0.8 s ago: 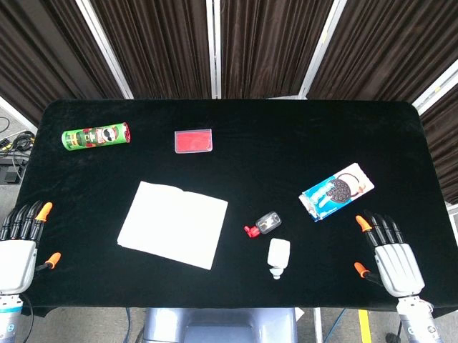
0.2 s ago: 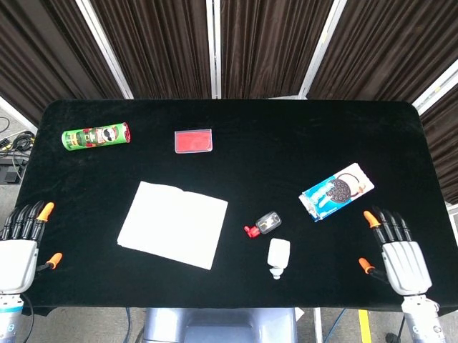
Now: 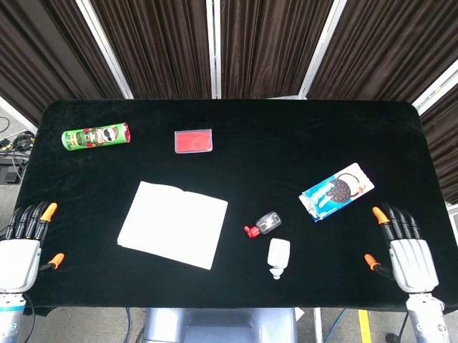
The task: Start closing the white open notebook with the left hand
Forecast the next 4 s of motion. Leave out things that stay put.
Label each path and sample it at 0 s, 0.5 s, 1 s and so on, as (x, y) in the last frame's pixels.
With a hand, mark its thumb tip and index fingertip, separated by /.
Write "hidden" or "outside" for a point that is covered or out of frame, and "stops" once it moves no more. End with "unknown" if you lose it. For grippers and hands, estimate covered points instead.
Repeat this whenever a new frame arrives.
white notebook: (174, 224) (174, 224) (174, 224) (174, 224) (174, 224) (177, 222) (189, 222) (198, 223) (198, 224)
left robot hand: (62, 255)/(55, 204) (72, 255)/(72, 205) (110, 258)/(126, 214) (126, 255)/(144, 217) (133, 250)/(151, 214) (137, 248)/(154, 214) (151, 242)/(168, 210) (163, 238)/(180, 207) (163, 241)/(181, 208)
right robot hand: (366, 256)/(374, 209) (373, 253)/(384, 205) (371, 254)/(382, 206) (371, 253)/(383, 205) (371, 254)/(382, 206) (371, 254)/(381, 206) (370, 254)/(381, 206) (371, 254)/(382, 206) (373, 253)/(385, 204)

